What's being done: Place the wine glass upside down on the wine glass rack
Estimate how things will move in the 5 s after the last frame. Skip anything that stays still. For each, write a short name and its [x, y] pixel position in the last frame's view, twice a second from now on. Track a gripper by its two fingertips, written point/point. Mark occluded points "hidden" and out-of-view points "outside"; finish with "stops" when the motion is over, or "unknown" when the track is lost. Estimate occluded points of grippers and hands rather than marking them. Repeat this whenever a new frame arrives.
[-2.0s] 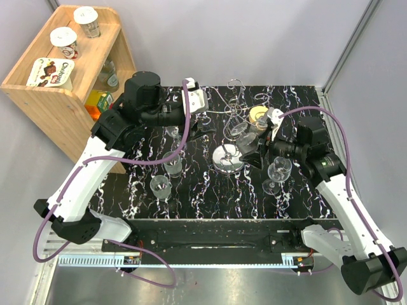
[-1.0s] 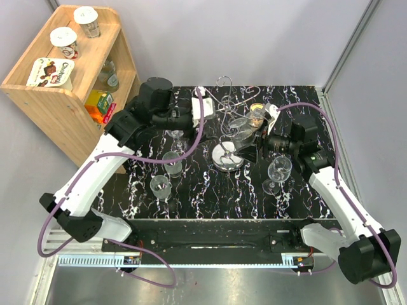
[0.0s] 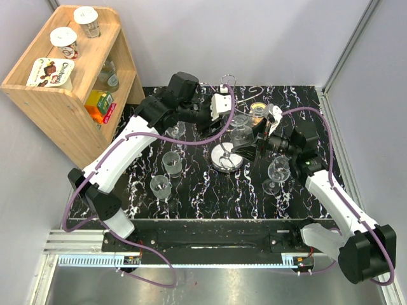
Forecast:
ribbed stemmed glass: [242, 133] [242, 135] [242, 138] [242, 139] [242, 141] [244, 140] [247, 136] [244, 138] stops
ribbed stemmed glass: [259, 118] [264, 118] [267, 118] [265, 120] [262, 121] [262, 122] [263, 121] [263, 121] [263, 122] stops
robot's left gripper: [224, 119]/[225, 133] [225, 121]/[227, 134] [231, 127]/[232, 140] [228, 125]/[230, 137] [225, 118]/[227, 130] [223, 117]/[225, 129] [223, 115]/[225, 128] [223, 112]/[225, 125] [222, 106]/[225, 120] [213, 89]/[220, 103] [197, 69]/[208, 80]
robot's right gripper: [232, 149]/[237, 136] [231, 147]/[237, 135] [230, 148]/[237, 137] [230, 152]/[236, 141] [232, 158]/[237, 145] [234, 155]/[241, 142] [238, 152]/[247, 140] [238, 156]/[248, 140] [244, 156]/[255, 138] [262, 132]/[280, 114] [258, 109]/[277, 96]

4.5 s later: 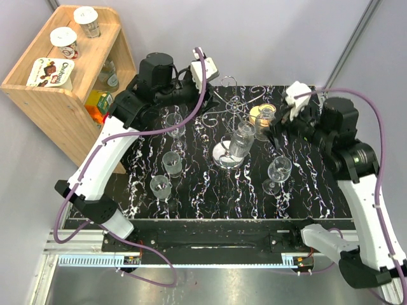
ribbed stemmed glass: [242, 139] [242, 139] [242, 139] [244, 139] [247, 137] [250, 135] [251, 130] [255, 130] [258, 129] stops
ribbed stemmed glass: [263, 124] [262, 125] [261, 125] [262, 125] [265, 120] [266, 114] [262, 106] [260, 104] stops
robot's left gripper: [212, 88]/[219, 102] [197, 69]/[208, 80] [205, 83]/[212, 89] [209, 90]/[210, 91] [207, 93]/[208, 94] [203, 98]/[204, 98] [201, 101]/[202, 102] [202, 103]/[202, 104] [203, 104]/[206, 108] [201, 106]/[208, 113] [194, 99]/[206, 113]
robot's right gripper: [262, 129]/[281, 111] [258, 109]/[278, 96] [264, 115]/[285, 101] [264, 123]/[282, 110] [265, 121]/[283, 108] [264, 116]/[282, 103] [264, 108]/[282, 95] [268, 106]/[286, 93] [274, 108]/[296, 93] [281, 115]/[303, 100] [281, 119]/[304, 104]

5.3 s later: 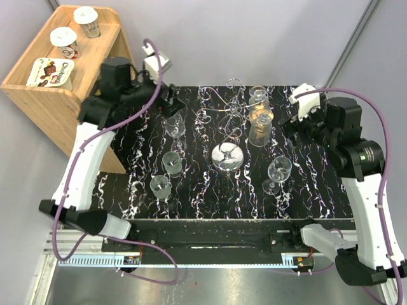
ribbed stemmed glass: [161, 188] [161, 188] [161, 188] [161, 188] [159, 189] [160, 150] [184, 112] [199, 104] [211, 99] [215, 96] [217, 97]
robot's left gripper: [171, 90]/[186, 105] [155, 141]/[166, 157] [150, 167]/[158, 181] [154, 174]/[159, 183] [157, 181]/[157, 183] [150, 140]/[151, 141] [175, 98]/[176, 99] [202, 92]/[202, 93] [205, 84]/[205, 85] [209, 80]/[209, 82] [210, 85]/[211, 87]
robot's right gripper: [285, 132]/[308, 116] [285, 146]/[307, 130] [284, 149]/[305, 134] [284, 150]/[306, 135] [285, 150]/[307, 135] [268, 147]/[285, 126] [241, 121]/[245, 102] [231, 110]/[230, 93] [233, 114]/[231, 96] [233, 117]/[231, 98] [232, 113]/[230, 95]

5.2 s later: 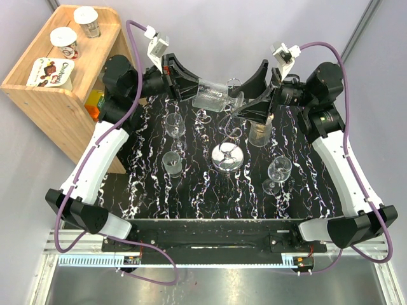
ribbed stemmed glass: [217, 97] [217, 97] [221, 100] [239, 112] [246, 106] [243, 101] [240, 98] [240, 98] [240, 98] [241, 98] [237, 97]
robot's left gripper: [210, 85]/[211, 86] [210, 84]/[210, 85] [215, 88]/[215, 89] [214, 95]/[216, 100] [213, 89]/[216, 100] [232, 88]/[237, 110] [238, 93]/[243, 115] [239, 95]/[244, 116] [239, 97]/[244, 114] [241, 97]/[245, 113] [236, 100]/[241, 115]
robot's right gripper: [232, 113]/[230, 95] [232, 109]/[231, 97] [236, 110]/[237, 100] [248, 105]/[253, 96] [250, 96]/[256, 87] [243, 87]/[249, 78] [238, 88]/[244, 78] [238, 88]/[244, 77] [239, 86]/[245, 76] [240, 87]/[247, 76] [245, 92]/[259, 72]

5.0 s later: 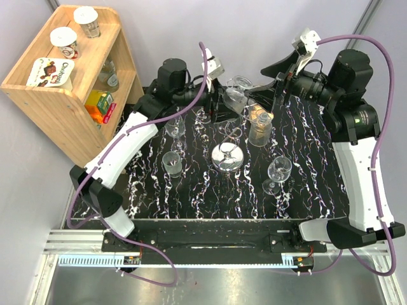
ribbed stemmed glass: [237, 97] [213, 106] [218, 135] [220, 159] [213, 153] [209, 139] [210, 128] [206, 117] [203, 117] [199, 122] [201, 125]
robot's left gripper: [234, 100]/[240, 114] [215, 108]/[220, 126] [218, 151]/[218, 169] [226, 159]/[224, 177] [216, 151]/[218, 168] [212, 137]/[217, 153] [213, 124]/[219, 139] [208, 117]/[215, 131] [205, 116]/[212, 130] [201, 120]/[208, 135] [205, 126]/[211, 140]
robot's right gripper: [246, 91]/[261, 71] [247, 84]/[265, 67] [239, 90]/[253, 74] [238, 95]/[251, 79] [238, 98]/[251, 81] [238, 100]/[251, 84] [239, 102]/[251, 85] [241, 104]/[253, 86] [241, 107]/[252, 89] [241, 109]/[253, 91] [243, 111]/[255, 93]

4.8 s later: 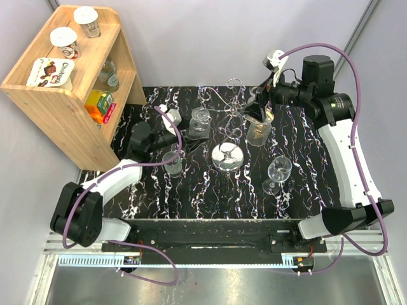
ribbed stemmed glass: [259, 129] [258, 129] [258, 129] [258, 129] [257, 129] [256, 129] [254, 129] [250, 131] [247, 133] [244, 134] [242, 135]
ribbed stemmed glass: [200, 124] [204, 126] [204, 126] [205, 126] [205, 126] [205, 126] [203, 125] [200, 123] [196, 121] [193, 117] [190, 115]
ribbed stemmed glass: [257, 103] [256, 104] [256, 104] [256, 104] [256, 104] [256, 104] [256, 104] [256, 106] [256, 109] [256, 112] [255, 113]
robot's left gripper: [202, 123]/[209, 138] [207, 127]/[213, 142] [207, 126]/[213, 141] [207, 125]/[215, 145] [201, 121]/[211, 142] [201, 109]/[213, 130] [202, 103]/[215, 124] [198, 98]/[213, 119] [197, 94]/[212, 115] [194, 90]/[209, 109] [191, 89]/[206, 107]
robot's right gripper: [241, 110]/[253, 92] [248, 114]/[262, 96] [253, 119]/[268, 101] [255, 123]/[270, 105] [259, 127]/[275, 109] [258, 133]/[273, 115] [256, 132]/[270, 114] [254, 135]/[267, 117] [252, 141]/[263, 123] [247, 147]/[256, 132] [245, 149]/[254, 134]

